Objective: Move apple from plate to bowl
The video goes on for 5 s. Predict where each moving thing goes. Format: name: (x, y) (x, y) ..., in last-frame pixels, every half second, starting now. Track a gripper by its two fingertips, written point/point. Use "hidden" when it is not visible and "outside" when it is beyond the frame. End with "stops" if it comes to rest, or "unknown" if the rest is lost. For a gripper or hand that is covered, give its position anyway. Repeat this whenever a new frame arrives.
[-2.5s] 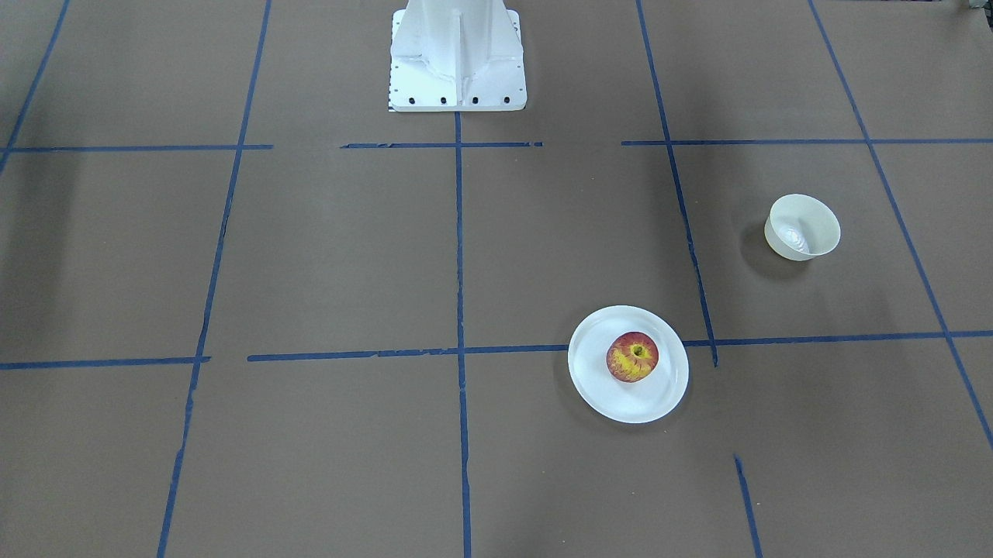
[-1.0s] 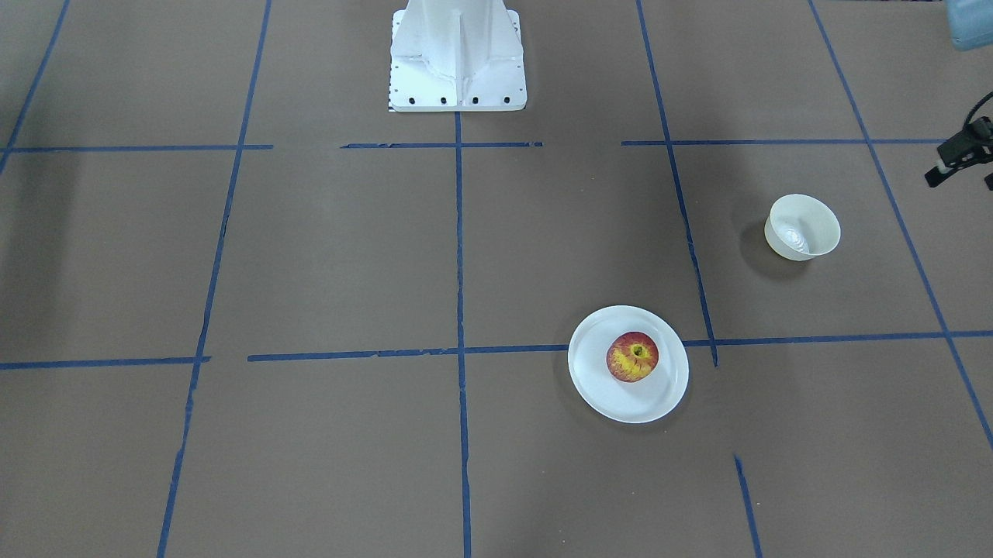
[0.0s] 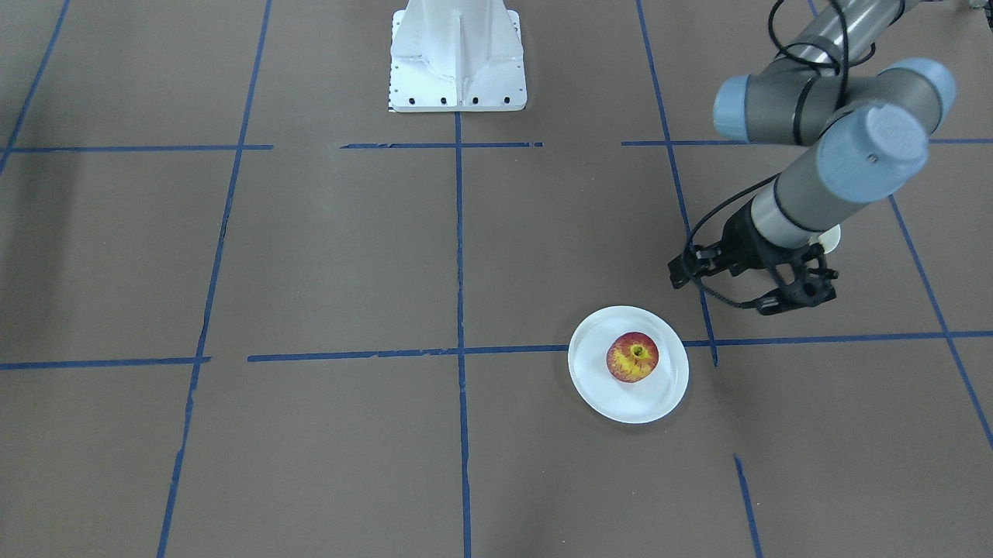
red-yellow apple: (631, 357) (631, 357) (632, 357) (633, 357) (635, 357) (639, 359) (675, 328) (740, 267) (802, 211) (822, 211) (820, 215)
robot's left gripper: (727, 274)/(674, 284) (687, 332)/(638, 349) (670, 348)/(623, 368) (654, 343)/(608, 364) (647, 342)/(603, 362) (649, 352)/(609, 369) (661, 360)/(626, 375) (731, 284)/(692, 293) (811, 212)/(774, 217) (838, 207)/(802, 212) (828, 223)/(793, 230)

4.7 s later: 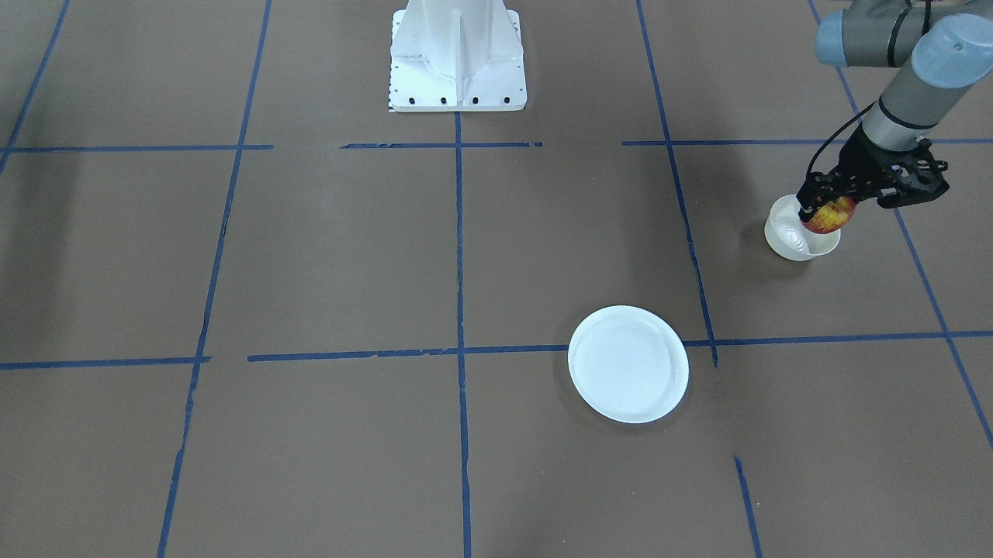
red-yellow apple: (829, 211) (816, 216) (806, 221) stops
robot's left gripper: (836, 215)/(801, 221) (823, 223)/(788, 229) (816, 224)/(781, 230) (814, 225)/(778, 230) (822, 215)/(775, 221) (881, 169)/(831, 170) outside/(984, 133) outside outside stops

